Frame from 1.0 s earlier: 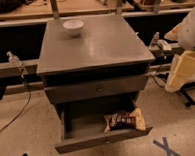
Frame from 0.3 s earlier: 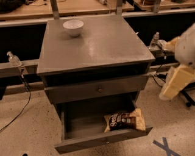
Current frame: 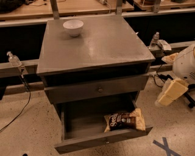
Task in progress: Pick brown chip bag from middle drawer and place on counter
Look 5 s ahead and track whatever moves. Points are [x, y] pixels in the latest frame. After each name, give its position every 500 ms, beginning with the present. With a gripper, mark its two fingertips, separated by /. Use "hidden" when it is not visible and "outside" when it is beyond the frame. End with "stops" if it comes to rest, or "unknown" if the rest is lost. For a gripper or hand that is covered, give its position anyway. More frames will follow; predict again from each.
brown chip bag: [125, 121] [125, 121] [125, 121] [125, 121] [125, 121] [125, 121] [125, 121] [124, 121] [123, 120] [128, 108] [135, 98]
robot gripper: [158, 105]/[162, 59] [152, 106]/[157, 62] [138, 110]/[142, 71] [132, 117]/[136, 83] [128, 122]/[131, 92] [128, 129]/[129, 102] [128, 130]/[128, 109] [126, 124]/[127, 113] [125, 117]/[125, 112] [131, 104]/[131, 99] [139, 94]/[140, 89]

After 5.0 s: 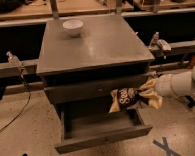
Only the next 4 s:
brown chip bag: [135, 98] [138, 82] [137, 62] [133, 46] [121, 40] [111, 37] [108, 41] [108, 43] [108, 43]
robot gripper: [139, 94]/[140, 89] [145, 74]/[145, 70] [147, 51]/[146, 46] [142, 32]/[142, 28] [130, 27]/[130, 22] [119, 24]/[119, 20] [113, 26]/[113, 22] [110, 32]/[114, 19] [111, 44]/[123, 5]

